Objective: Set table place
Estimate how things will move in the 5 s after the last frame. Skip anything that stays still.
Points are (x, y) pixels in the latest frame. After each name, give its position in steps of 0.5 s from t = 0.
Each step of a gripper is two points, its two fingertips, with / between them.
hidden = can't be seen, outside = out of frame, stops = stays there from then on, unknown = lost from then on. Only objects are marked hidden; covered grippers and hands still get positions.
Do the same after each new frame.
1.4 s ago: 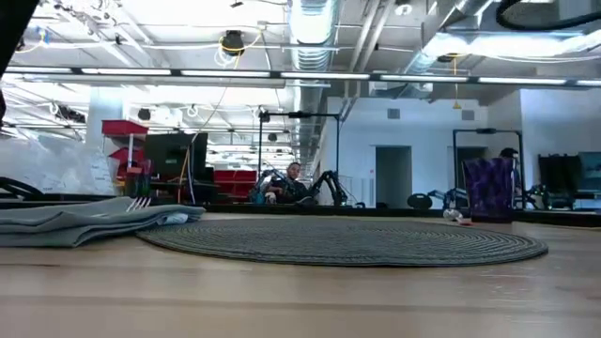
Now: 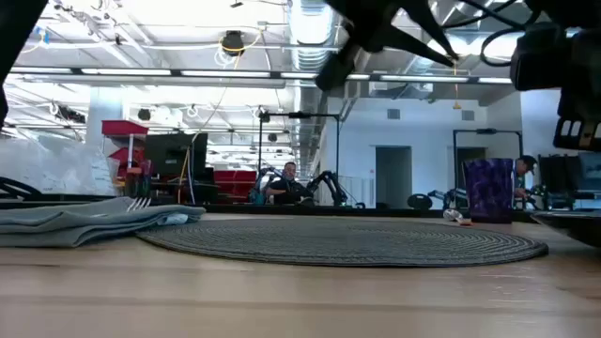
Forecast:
dark teal plate: (587, 228) (587, 228) (587, 228) (588, 228) (590, 228) (592, 227) (592, 227) (594, 226) (599, 223) hidden hidden
round gray woven placemat: (342, 241) (342, 241) (342, 241) (342, 241) (342, 241) (342, 241) (342, 241) (343, 242) (354, 244) stops
left gripper: (454, 65)/(458, 58) (484, 112)/(497, 105) (514, 159)/(535, 151) (534, 197)/(559, 181) (546, 222)/(572, 195) (551, 217)/(575, 188) (556, 224)/(575, 188) (555, 215)/(579, 183) (563, 206)/(593, 168) (576, 197)/(599, 165) (570, 173)/(597, 150)

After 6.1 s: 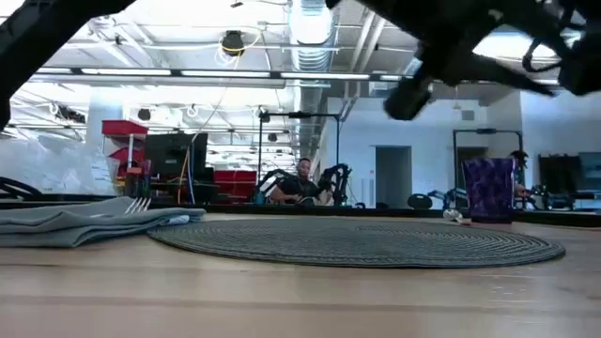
dark teal plate: hidden hidden hidden hidden (549, 230) (547, 230) (547, 230) (535, 211) (537, 229) (535, 229) (549, 229)
round gray woven placemat: (357, 242) (357, 242) (357, 242) (335, 238) (302, 232) (300, 231) (300, 231) (287, 230) stops
folded gray napkin: (86, 223) (86, 223) (86, 223) (80, 222) (71, 221) (71, 221) (71, 221) (66, 221) stops
silver fork: (126, 209) (126, 209) (126, 209) (114, 209) (97, 209) (97, 209) (97, 209) (88, 209) stops
left gripper: (554, 95)/(573, 58) (517, 88)/(546, 62) (514, 81)/(540, 53) (503, 71)/(525, 43) (458, 97)/(478, 77) (414, 162)/(438, 148) (424, 195)/(452, 177) (416, 222)/(447, 198) (417, 213)/(445, 193) (389, 200)/(419, 180) (409, 219)/(438, 195)
right gripper: outside outside outside (581, 215)/(586, 214) (558, 214)/(568, 212) (571, 209)/(581, 207) (584, 211)/(594, 209) (592, 202)/(599, 200) (592, 211)/(599, 209) stops

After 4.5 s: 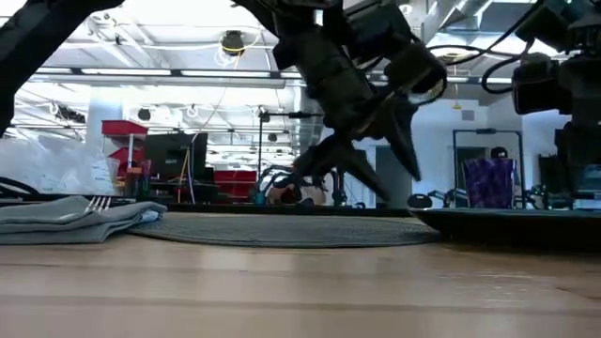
dark teal plate: (535, 229) (549, 229) (561, 229) (573, 230) (585, 230) (586, 229) (587, 228) (584, 228) (560, 230) stops
round gray woven placemat: (287, 230) (287, 230) (288, 230) (301, 232) (318, 234) stops
left gripper: (389, 200)/(419, 180) (409, 219)/(438, 195) (431, 224)/(459, 197) (472, 218)/(500, 185) (495, 220)/(519, 185) (452, 215)/(468, 192) (409, 211)/(418, 199) (399, 198)/(408, 193) (424, 206)/(435, 197) (421, 157)/(451, 126) (515, 52)/(535, 11)
right gripper: (592, 211)/(599, 209) (592, 211)/(599, 209) (591, 212)/(599, 210) (590, 212)/(599, 210) (591, 212)/(599, 211) (595, 213)/(599, 211) (599, 214)/(599, 212) (599, 216)/(599, 214) (554, 219)/(565, 219) (554, 219)/(565, 219) (548, 220)/(560, 220)

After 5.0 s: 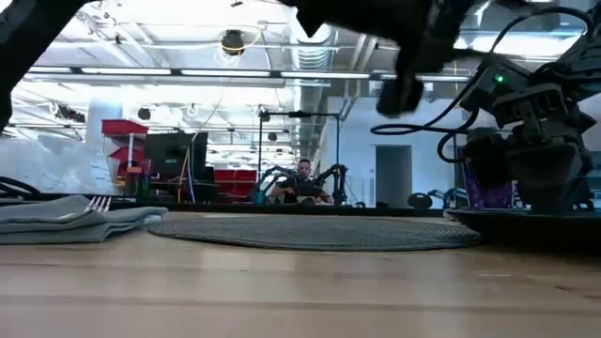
left gripper: (515, 52)/(535, 11) outside outside outside (372, 125)/(378, 111) (389, 144)/(397, 129) (410, 167)/(421, 152) (419, 177)/(431, 162) (420, 179)/(432, 164) (436, 191)/(447, 172) (453, 205)/(468, 187)
right gripper: (548, 220)/(560, 220) (547, 220)/(559, 220) (547, 220)/(558, 220) (547, 220)/(558, 220) (547, 220)/(558, 220) (547, 220)/(558, 220) (547, 220)/(558, 220) (555, 219)/(566, 219) (569, 219)/(580, 219) (587, 219)/(595, 219) (595, 219)/(599, 219)

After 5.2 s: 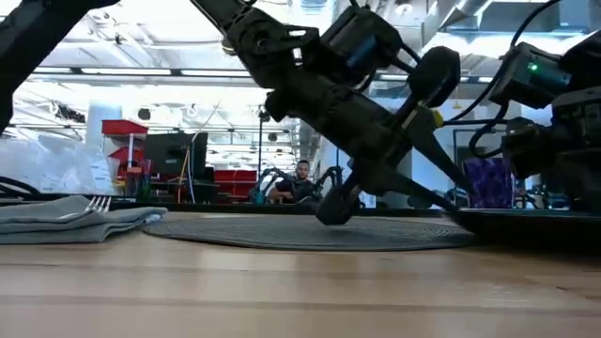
dark teal plate: (558, 230) (556, 230) (554, 230) (559, 226) (585, 216) (590, 169) (593, 88) (549, 68) (494, 65) (439, 62) (384, 102)
round gray woven placemat: (313, 233) (310, 233) (308, 232) (317, 233) (349, 236) (356, 237) stops
left gripper: (457, 209)/(475, 193) (422, 224)/(450, 196) (423, 221)/(453, 191) (450, 222)/(471, 195) (508, 224)/(513, 202) (531, 178)/(533, 162) (563, 108)/(563, 94) (507, 99)/(507, 85) (429, 107)/(429, 92) (351, 115)/(351, 100) (319, 127)/(319, 113)
right gripper: (595, 219)/(599, 219) (595, 219)/(599, 219) (593, 219)/(599, 219) (582, 214)/(593, 214) (566, 201)/(578, 201) (548, 149)/(560, 149) (533, 94)/(545, 94) (517, 80)/(528, 79) (500, 77)/(510, 75) (484, 73)/(492, 70) (466, 74)/(473, 70)

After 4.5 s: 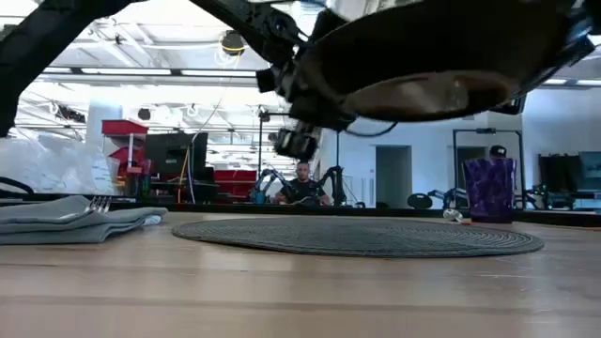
dark teal plate: (439, 62) (384, 102) (328, 141) (322, 184) (328, 205) (335, 211) (333, 214) stops
round gray woven placemat: (357, 237) (357, 237) (357, 237) (357, 237) (355, 236) (351, 236) (342, 234) (337, 233) stops
left gripper: (351, 115)/(351, 100) (319, 127)/(319, 113) (286, 140)/(286, 127) (280, 181)/(280, 168) (283, 203)/(283, 190) (289, 208)/(289, 195) (287, 212)/(289, 197) (273, 206)/(280, 187) (285, 130)/(290, 117) (322, 74)/(327, 62) (335, 65)/(337, 54)
right gripper: (484, 73)/(492, 70) (466, 74)/(473, 70) (448, 74)/(454, 70) (445, 76)/(451, 72) (445, 83)/(451, 79) (443, 94)/(449, 89) (442, 98)/(448, 93) (442, 98)/(448, 93) (445, 44)/(450, 37) (456, 50)/(462, 46) (503, 138)/(509, 136)

